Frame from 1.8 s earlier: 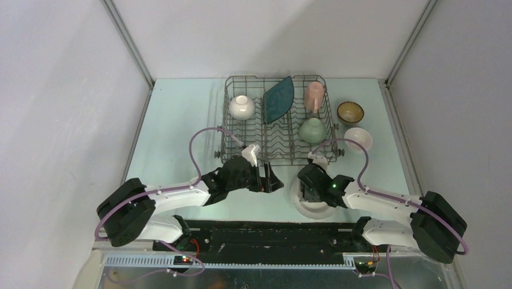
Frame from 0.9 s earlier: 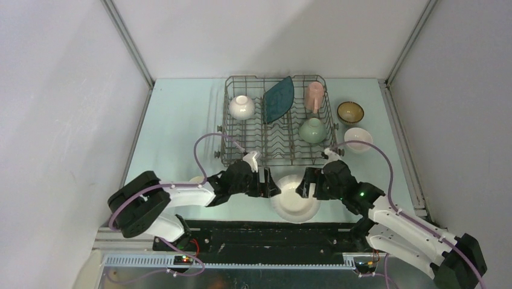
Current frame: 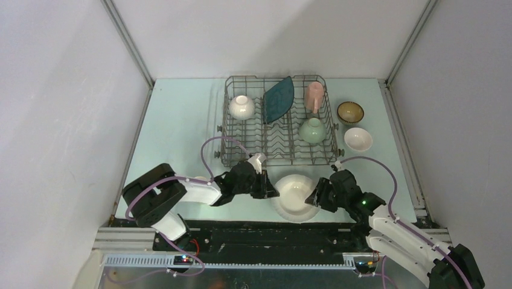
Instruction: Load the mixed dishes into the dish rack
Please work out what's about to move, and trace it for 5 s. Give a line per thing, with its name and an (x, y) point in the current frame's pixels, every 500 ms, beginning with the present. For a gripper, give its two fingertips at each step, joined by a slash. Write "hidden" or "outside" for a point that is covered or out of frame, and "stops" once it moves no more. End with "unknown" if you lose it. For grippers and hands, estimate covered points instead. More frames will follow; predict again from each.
white plate: (296, 198) (291, 196) (288, 205) (280, 193) (288, 148) (280, 124) (275, 122) (286, 125) (279, 135) stops
robot's left gripper: (277, 194)/(279, 194) (271, 194)/(278, 195) (257, 180)/(270, 182) (228, 162)/(246, 163) (209, 156)/(228, 156) (197, 159)/(218, 157) (191, 160)/(212, 158) (191, 161)/(213, 159) (193, 162)/(214, 160) stops
robot's right gripper: (306, 202)/(314, 205) (307, 199)/(307, 199) (305, 204)/(305, 204) (296, 190)/(296, 190) (305, 140)/(305, 140) (297, 115)/(297, 115) (289, 119)/(289, 119) (300, 120)/(300, 120) (290, 131)/(290, 131) (282, 129)/(295, 130) (281, 125)/(300, 126)

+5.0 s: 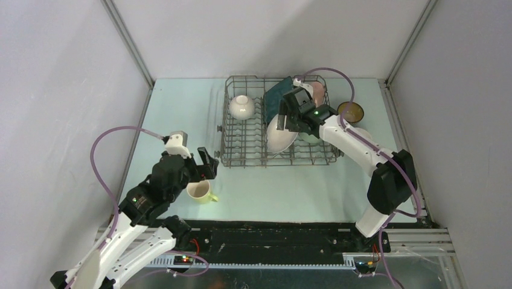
white plate: (282, 133) (284, 132) (284, 132) (278, 133) (277, 135) (277, 135) (276, 134) stops
white bowl: (242, 107) (242, 107) (242, 107) (242, 107) (242, 107) (243, 105) (244, 104) (248, 100) stops
pink mug: (314, 96) (314, 96) (314, 96) (314, 96) (315, 96) (318, 98) (318, 99) (321, 103) stops
pale green bowl: (312, 130) (312, 130) (312, 130) (312, 130) hidden hidden hidden (310, 138) stops
robot's left gripper: (194, 162)/(217, 160) (194, 164)/(217, 162) (195, 165)/(218, 163) (195, 165)/(218, 163) (201, 165)/(223, 163) (196, 153)/(215, 145) (206, 149)/(223, 141) (209, 140)/(225, 135) (203, 127)/(219, 121) (206, 122)/(221, 119) (214, 128)/(217, 127)
robot's right gripper: (281, 125)/(300, 127) (285, 126)/(303, 128) (287, 127)/(300, 129) (290, 129)/(290, 129) (287, 131)/(287, 131) (286, 131)/(286, 131) (286, 130)/(286, 130) (283, 128)/(283, 128) stops

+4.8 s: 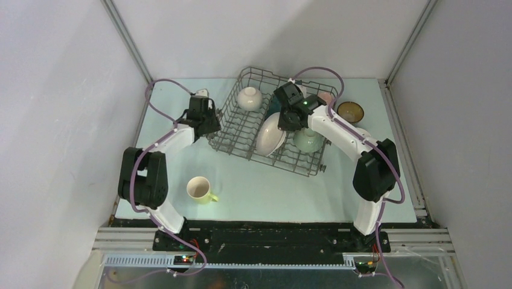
yellow mug: (201, 190) (201, 190) (201, 190) (201, 190) (201, 190) (201, 190) (201, 190) (202, 190) (197, 180) (193, 165) (206, 147)
white bowl: (250, 98) (245, 103) (242, 106) stops
pink mug: (323, 105) (319, 100) (316, 96) stops
pale green bowl: (308, 139) (311, 134) (312, 131) stops
robot's left gripper: (213, 127)/(220, 125) (218, 135)/(220, 135) (224, 143)/(225, 143) (224, 144)/(225, 143) (225, 146)/(227, 146) (207, 139)/(226, 136) (203, 172)/(222, 170) (206, 187)/(219, 185) (209, 177)/(209, 177) (199, 159)/(199, 159) (211, 141)/(211, 141)
robot's right gripper: (283, 129)/(283, 129) (287, 128)/(287, 128) (286, 129)/(286, 129) (280, 129)/(280, 129) (265, 131)/(287, 133) (278, 125)/(302, 125) (291, 136)/(314, 136) (291, 142)/(314, 141) (292, 144)/(314, 143) (282, 148)/(301, 144) (271, 154)/(286, 148)

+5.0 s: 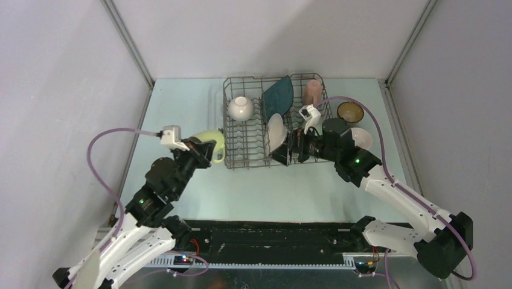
yellow mug: (208, 144) (227, 128) (239, 125) (244, 125) (249, 125) (253, 126) (261, 127) (277, 128) (260, 125) (248, 125) (253, 120)
robot's left gripper: (214, 140)/(214, 140) (235, 130)/(235, 130) (243, 129)/(243, 129) (247, 131)/(247, 131) (252, 133)/(252, 133) (254, 132)/(256, 136) (249, 138)/(257, 152) (214, 134)/(232, 144) (182, 152)/(206, 148) (166, 158)/(191, 154) (170, 160)/(195, 158)
robot's right gripper: (270, 154)/(285, 148) (264, 158)/(274, 151) (251, 150)/(256, 147) (244, 148)/(247, 148) (244, 147)/(244, 147) (248, 146)/(249, 146) (257, 148)/(259, 147) (273, 145)/(275, 145) (268, 139)/(270, 138) (257, 141)/(259, 139) (262, 135)/(263, 134)

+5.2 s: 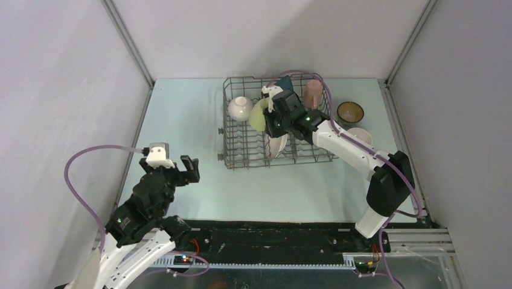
yellow mug: (261, 115) (249, 119) (239, 123) stops
robot's left gripper: (171, 160)/(196, 159) (172, 160)/(197, 159) (173, 160)/(198, 159) (173, 160)/(199, 159) (203, 155)/(226, 152) (212, 146)/(230, 141) (222, 146)/(227, 145) (219, 143)/(231, 141) (210, 140)/(230, 135) (210, 147)/(228, 144) (213, 155)/(231, 152)
robot's right gripper: (267, 131)/(269, 130) (251, 129)/(253, 128) (249, 136)/(251, 135) (246, 131)/(248, 130) (249, 131)/(251, 130) (248, 133)/(250, 132) (242, 133)/(246, 131) (238, 134)/(255, 126) (276, 100)/(298, 95) (350, 117)/(369, 126) (370, 118)/(381, 130)

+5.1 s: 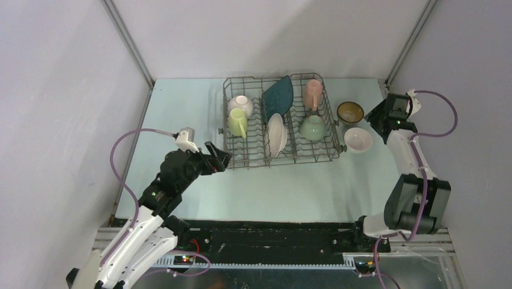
brown bowl: (350, 113) (350, 113) (349, 113) (352, 105) (335, 93) (295, 100) (272, 110) (263, 116) stops
robot's left gripper: (213, 156)/(231, 153) (211, 156)/(230, 153) (209, 156)/(228, 154) (210, 157)/(229, 154) (216, 154)/(234, 153) (223, 144)/(241, 144) (238, 130)/(252, 131) (245, 120)/(258, 122) (248, 123)/(260, 125) stops
robot's right gripper: (369, 118)/(380, 129) (363, 108)/(372, 117) (356, 117)/(363, 123) (360, 120)/(361, 121) (351, 94)/(352, 94) (298, 96)/(299, 96) (274, 106)/(275, 105) (266, 111)/(267, 111) (265, 112)/(265, 112) (262, 112)/(263, 111) (260, 109)/(263, 107)

